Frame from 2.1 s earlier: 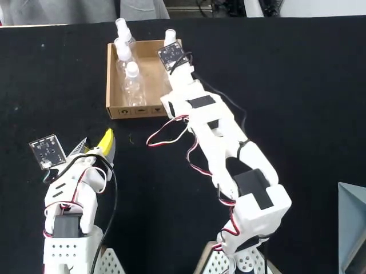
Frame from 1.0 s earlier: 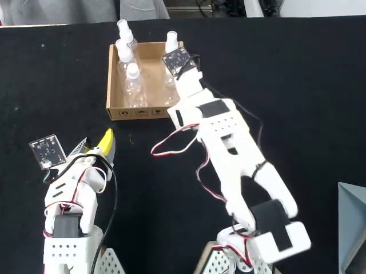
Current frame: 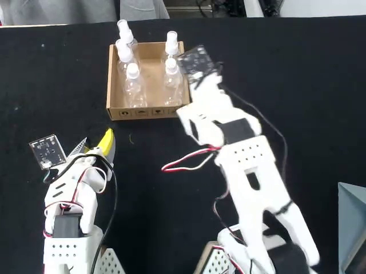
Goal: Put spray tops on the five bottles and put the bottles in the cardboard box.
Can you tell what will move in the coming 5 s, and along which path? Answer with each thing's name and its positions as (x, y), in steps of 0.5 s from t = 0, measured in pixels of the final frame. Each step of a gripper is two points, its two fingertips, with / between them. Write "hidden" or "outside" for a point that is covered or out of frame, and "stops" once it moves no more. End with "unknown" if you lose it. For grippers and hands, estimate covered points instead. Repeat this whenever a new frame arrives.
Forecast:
left gripper: (88, 138)/(110, 128) (88, 138)/(110, 128) (88, 138)/(110, 128) (88, 138)/(110, 128) (88, 138)/(110, 128) (88, 138)/(110, 128) (88, 138)/(111, 129) (88, 139)/(111, 131) (89, 140)/(112, 132) (90, 143)/(113, 136) (95, 155)/(116, 150)
right gripper: (183, 103)/(204, 95) (192, 112)/(214, 103) (201, 123)/(225, 114) (217, 127)/(243, 119) (217, 141)/(243, 134) (215, 145)/(241, 140) (215, 151)/(240, 146) (217, 155)/(242, 151) (219, 159)/(243, 155) (221, 163)/(244, 160) (221, 167)/(243, 164)

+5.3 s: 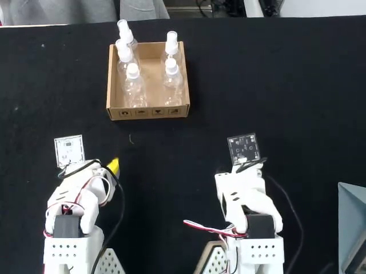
left gripper: (97, 162)/(118, 158) (102, 170)/(118, 167) (108, 178)/(119, 176) (109, 179)/(119, 178) stops
right gripper: (221, 170)/(243, 166) (224, 177)/(242, 174) (226, 185)/(241, 183) stops

